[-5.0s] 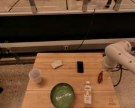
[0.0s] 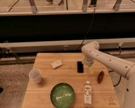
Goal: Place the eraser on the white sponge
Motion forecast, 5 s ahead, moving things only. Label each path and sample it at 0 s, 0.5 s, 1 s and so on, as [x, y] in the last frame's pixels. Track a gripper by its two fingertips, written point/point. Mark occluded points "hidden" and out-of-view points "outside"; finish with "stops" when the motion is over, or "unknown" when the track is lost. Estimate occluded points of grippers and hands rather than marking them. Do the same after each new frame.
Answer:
robot's right gripper: [90, 72]/[82, 62] [90, 72]/[81, 63] [88, 72]/[80, 63] [88, 72]/[79, 63] [87, 71]/[78, 63] [87, 71]/[77, 63] [87, 71]/[77, 64] [87, 71]/[77, 64] stops

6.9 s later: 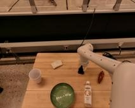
black eraser: [81, 68] [72, 59] [66, 53] stops
robot's right gripper: [82, 68]/[81, 68] [80, 67]/[80, 67] [83, 68]/[77, 64] [83, 67]/[77, 64] [82, 66]/[76, 63] [81, 66]/[75, 62] [83, 66]/[73, 61] [82, 65]/[73, 60] [82, 64]/[71, 59] [80, 64]/[70, 60] [80, 65]/[70, 60]

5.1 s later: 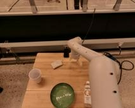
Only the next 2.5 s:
robot's right gripper: [80, 65]/[69, 60] [80, 65]/[70, 60] [80, 64]/[69, 60] [74, 59]/[63, 56] [72, 56]/[60, 54] [71, 55]/[60, 54]

